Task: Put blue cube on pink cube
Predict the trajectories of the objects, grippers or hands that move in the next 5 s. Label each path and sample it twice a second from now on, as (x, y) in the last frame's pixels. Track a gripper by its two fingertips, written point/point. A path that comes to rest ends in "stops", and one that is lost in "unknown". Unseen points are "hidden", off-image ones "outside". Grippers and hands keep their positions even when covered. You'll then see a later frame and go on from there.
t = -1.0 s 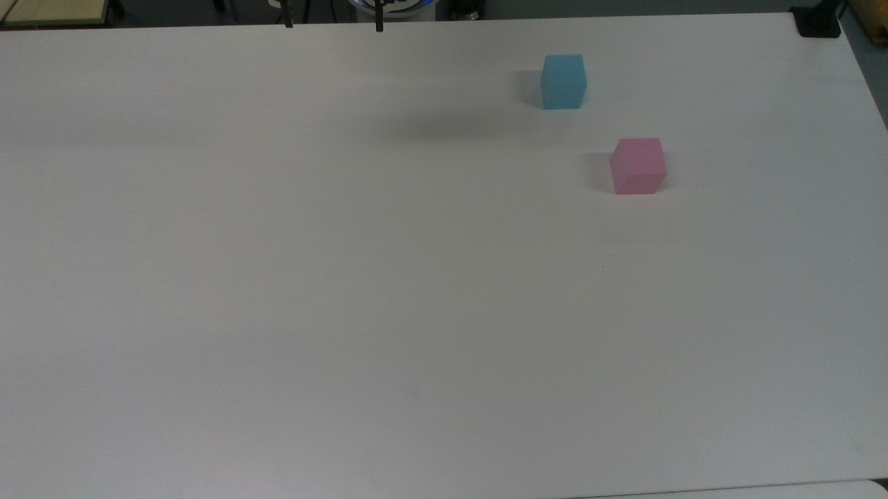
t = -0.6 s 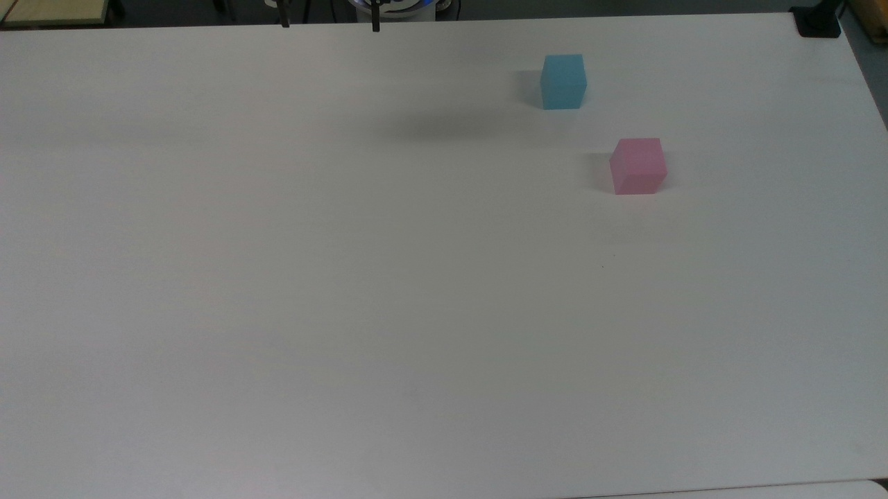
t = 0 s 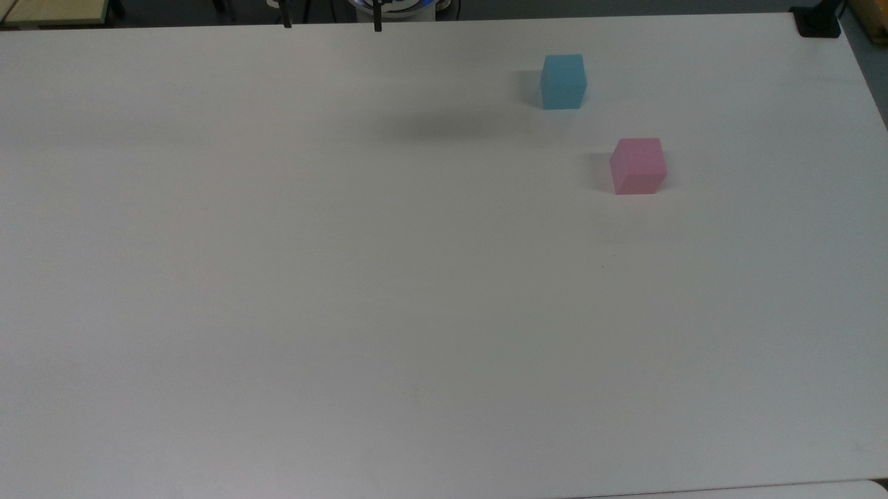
blue cube: (563, 82) (563, 82) (563, 82) (563, 82) (563, 82) (563, 82) (563, 82) (563, 82) (563, 82) (573, 62) (598, 26)
gripper: (291, 50)/(373, 47) (358, 44)/(439, 39) outside outside outside (550, 40)/(606, 38) (549, 67)/(602, 66) (540, 77)/(592, 76) (549, 85)/(583, 85) (554, 75)/(587, 75) (575, 6)/(614, 5)

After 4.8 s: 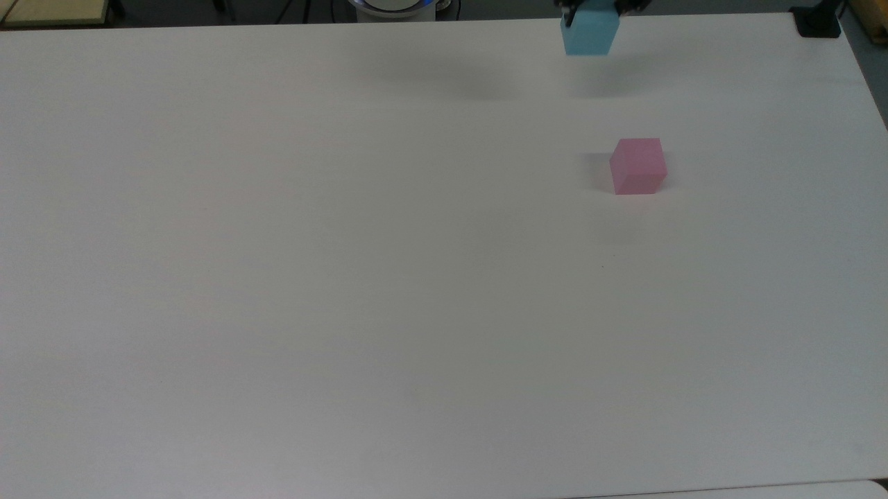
blue cube: (590, 25) (610, 28) (633, 73) (657, 112) (673, 122) (663, 131) (655, 139) stops
gripper: (568, 30)/(605, 29) (583, 11)/(624, 10) (610, 81)/(651, 79) (639, 121)/(678, 118) (659, 121)/(697, 119) (650, 131)/(687, 130) (640, 137)/(678, 136) (632, 137)/(690, 136) (635, 58)/(702, 54) (465, 5)/outside (315, 13)/(398, 12)

